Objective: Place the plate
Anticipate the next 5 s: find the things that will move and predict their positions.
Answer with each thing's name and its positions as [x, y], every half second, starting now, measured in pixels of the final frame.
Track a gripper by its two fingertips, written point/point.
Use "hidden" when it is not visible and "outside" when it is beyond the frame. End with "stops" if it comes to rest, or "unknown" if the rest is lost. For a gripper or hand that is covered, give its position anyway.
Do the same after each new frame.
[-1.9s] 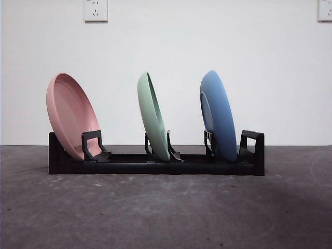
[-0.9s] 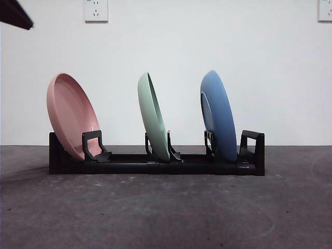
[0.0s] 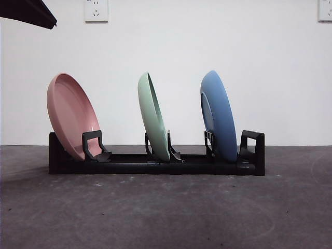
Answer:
blue plate: [218, 116] [218, 116] [218, 116] [218, 116] [218, 116] [218, 116] [218, 116] [219, 106] [232, 54] [239, 22] [221, 48]
left gripper: [52, 28]/[56, 22] [40, 44]/[70, 7] [26, 37]/[53, 2] outside outside outside outside outside outside outside outside
right gripper: outside [304, 5]/[306, 9] [284, 1]/[297, 14] [250, 0]/[269, 29] [212, 19]/[235, 56] [197, 50]/[220, 79] [201, 73]/[214, 82] [206, 66]/[214, 66] outside outside outside

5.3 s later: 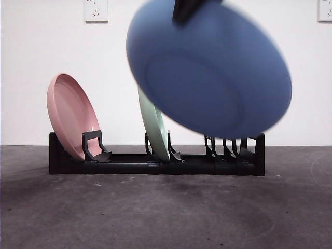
blue plate: [209, 66] [192, 133] [165, 174] [163, 201] [161, 204] stops
left gripper: outside outside outside outside outside outside [9, 65]/[30, 41] [27, 62]/[78, 57] [38, 70]/[73, 82] [53, 80]/[63, 84] [53, 77]/[57, 80]
right gripper: [178, 24]/[188, 15] [159, 126]/[170, 113] [130, 186]/[141, 171] [124, 206]/[142, 190] [121, 106]/[160, 111] [209, 38]/[238, 65] [261, 20]/[286, 45] outside outside outside outside

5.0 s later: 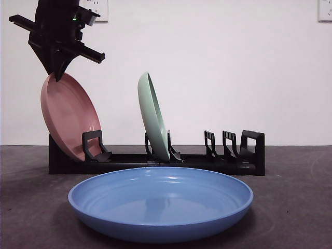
pink plate: [71, 116] [72, 67] [90, 17] [126, 5] [115, 60] [140, 125] [156, 158] [158, 188] [159, 194] stops
left gripper: [53, 79]/[58, 81] [46, 32]/[50, 36] outside outside outside [85, 116]/[91, 110] [95, 146]/[101, 141] [95, 170]/[109, 161] [83, 154]/[125, 127] [35, 81]/[65, 43] outside

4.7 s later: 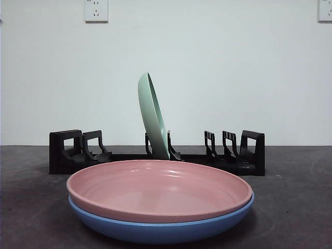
green plate: [154, 117] [154, 117] [154, 117] [154, 117] [154, 117] [153, 110] [157, 50] [188, 37] [191, 40] [171, 72] [162, 107]
right gripper: outside [226, 0]/[247, 3] [187, 9]/[210, 29] [149, 43]/[172, 67] [140, 68]/[156, 81] [138, 71]/[147, 74] [144, 8]/[151, 7] outside outside outside [121, 89]/[133, 79]

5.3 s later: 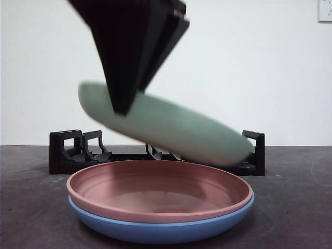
green plate: [166, 124] [169, 159] [162, 184] stops
right gripper: [120, 114]/[132, 104] [117, 160]/[129, 147] [88, 172]/[126, 154] [132, 138]/[194, 122] [276, 61]/[321, 69] outside outside outside outside outside outside

